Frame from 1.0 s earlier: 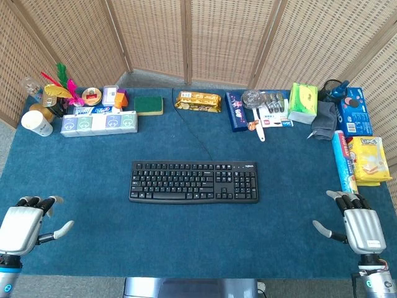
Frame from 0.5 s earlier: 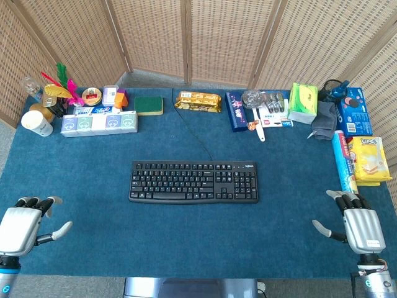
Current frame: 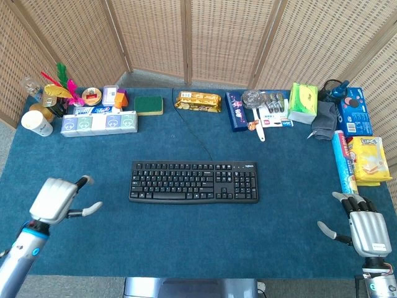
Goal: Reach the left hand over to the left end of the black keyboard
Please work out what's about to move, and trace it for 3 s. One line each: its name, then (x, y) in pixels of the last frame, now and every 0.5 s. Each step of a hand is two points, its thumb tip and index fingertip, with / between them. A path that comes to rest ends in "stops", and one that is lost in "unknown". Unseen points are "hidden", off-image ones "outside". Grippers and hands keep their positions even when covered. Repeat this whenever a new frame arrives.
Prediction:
left robot hand: (102, 203)/(92, 183) (138, 184)/(128, 169) (158, 178)/(146, 166) (163, 176)/(150, 166) (164, 177)/(151, 166) (161, 176)/(150, 164) (158, 174)/(147, 160)
right robot hand: (318, 222)/(332, 193) (322, 222)/(338, 194) (324, 221)/(341, 194) (329, 221)/(346, 195) stops

